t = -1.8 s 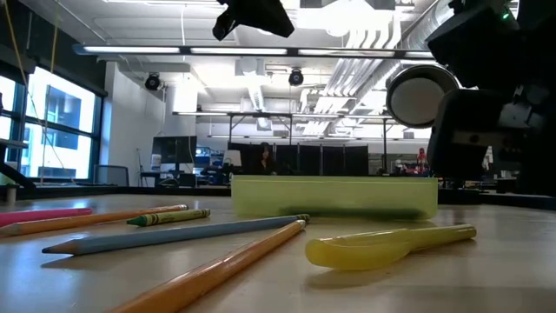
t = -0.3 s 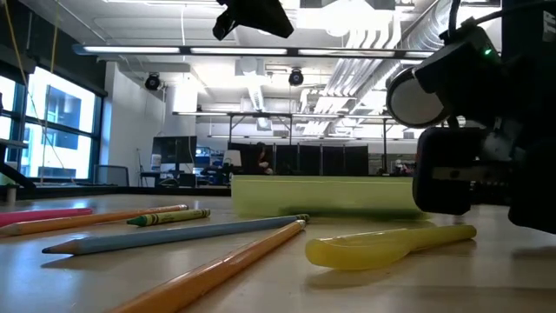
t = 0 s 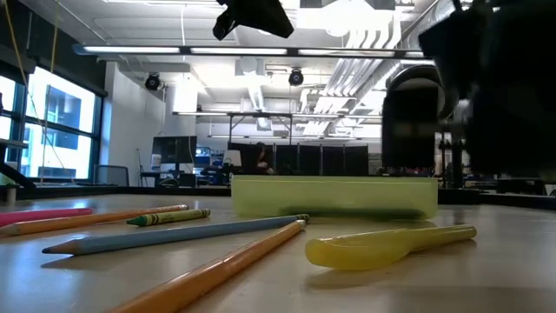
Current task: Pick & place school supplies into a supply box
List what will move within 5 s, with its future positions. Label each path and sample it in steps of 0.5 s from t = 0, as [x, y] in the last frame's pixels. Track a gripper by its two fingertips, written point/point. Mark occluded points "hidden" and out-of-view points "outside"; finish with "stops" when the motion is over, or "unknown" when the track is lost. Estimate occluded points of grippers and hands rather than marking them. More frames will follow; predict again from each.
translucent green supply box: [334, 197] [334, 197] [337, 197] [338, 197] [338, 197] [338, 197] [328, 190] [320, 195] stops
yellow pen: [391, 244] [391, 244] [391, 244] [391, 244] [391, 244] [391, 244] [391, 244] [389, 245] [370, 127] [334, 110] [315, 175]
dark crayon: hidden [291, 128] [300, 194] hidden hidden hidden hidden hidden hidden hidden hidden
robot's right gripper: outside [291, 128]/[291, 128] [306, 181]/[306, 181] [299, 142]/[297, 143] [421, 56]/[395, 62] [456, 179]/[416, 174] [442, 249]/[409, 239] [447, 251]/[422, 245] [435, 183]/[432, 183] [343, 111]/[342, 110] [340, 174]/[338, 173]

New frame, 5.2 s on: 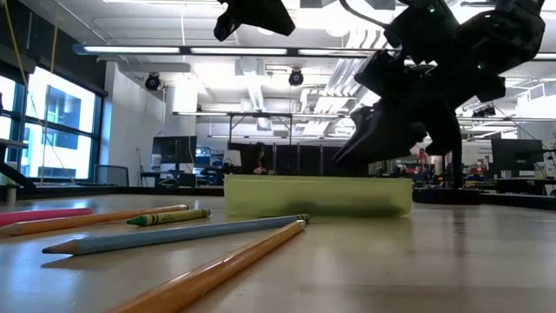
robot's left gripper: [290, 34]/[293, 29] [231, 47]/[234, 40] outside outside [45, 81]/[48, 74] [6, 132]/[12, 127] [13, 140]/[15, 135] [24, 147]/[24, 144] [94, 132]/[96, 127] [154, 147]/[156, 144] [178, 157]/[180, 154]
robot's right gripper: [335, 166]/[332, 164] [325, 135]/[321, 135] [333, 125]/[327, 124] [328, 111]/[323, 111] [321, 90]/[317, 92] [321, 89]/[317, 91] stops

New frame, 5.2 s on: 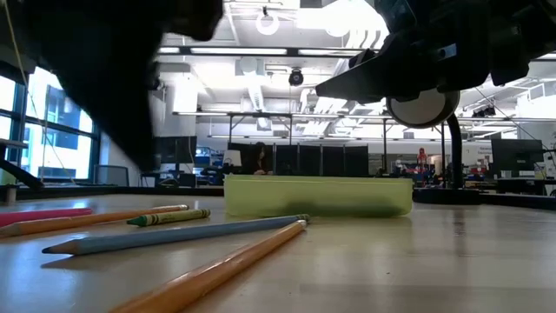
robot's left gripper: [145, 167]/[145, 164] outside outside outside outside outside outside outside outside outside outside

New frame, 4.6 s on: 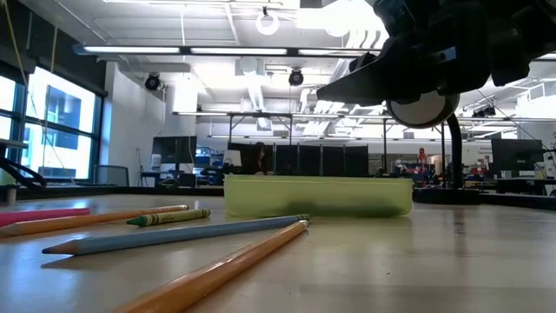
pink pen: [36, 216] [35, 216] [41, 213] [86, 160] [186, 103] [254, 146] [278, 182] [293, 203] stops
robot's left gripper: outside outside/[5, 240] [18, 242]/[21, 241] [78, 142]/[81, 141] [215, 108]/[218, 108] [283, 148]/[288, 149] [304, 171]/[312, 171] [300, 170]/[317, 173] [309, 169]/[326, 170] [296, 163]/[312, 165] [291, 72]/[307, 69]

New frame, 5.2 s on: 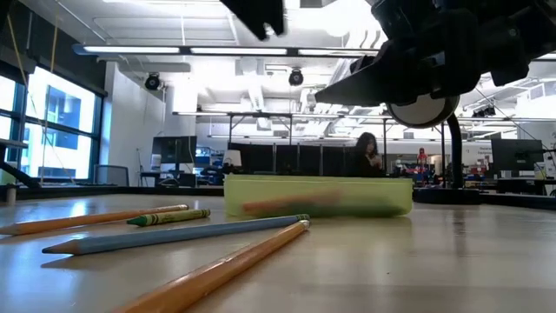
robot's left gripper: [264, 41]/[281, 35] [167, 5]/outside [118, 84]/[140, 79] [89, 159]/[115, 157] [104, 210]/[132, 202] [114, 220]/[140, 211] [119, 222]/[146, 210] [124, 218]/[152, 206] [126, 217]/[154, 204] [134, 214]/[160, 203] [171, 236]/[197, 233]
robot's right gripper: [322, 94]/[318, 96] [343, 66]/[332, 76] [347, 48]/[335, 62] [378, 43]/[360, 59] [352, 61]/[340, 72] stops

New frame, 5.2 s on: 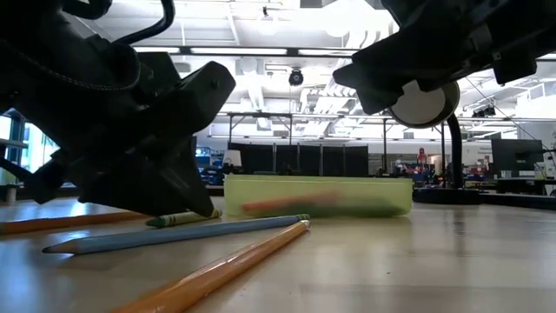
green crayon: [184, 218] [191, 218] [190, 217] [201, 208] [232, 169] [276, 145] [284, 190] [285, 207] hidden hidden hidden
robot's left gripper: [171, 244]/[197, 241] [174, 243]/[198, 242] [195, 241]/[202, 242] [212, 227]/[216, 228] [258, 150]/[263, 150] [279, 157]/[282, 158] [290, 175]/[301, 179] [271, 126]/[285, 129] outside outside outside
robot's right gripper: [350, 61]/[338, 72] [350, 61]/[338, 73] [350, 63]/[338, 74] [351, 63]/[338, 74] [350, 63]/[338, 74] [368, 75]/[353, 85] [395, 146]/[379, 152] [395, 73]/[374, 83] outside/[372, 1] [261, 250]/[206, 235] [245, 203]/[198, 198]

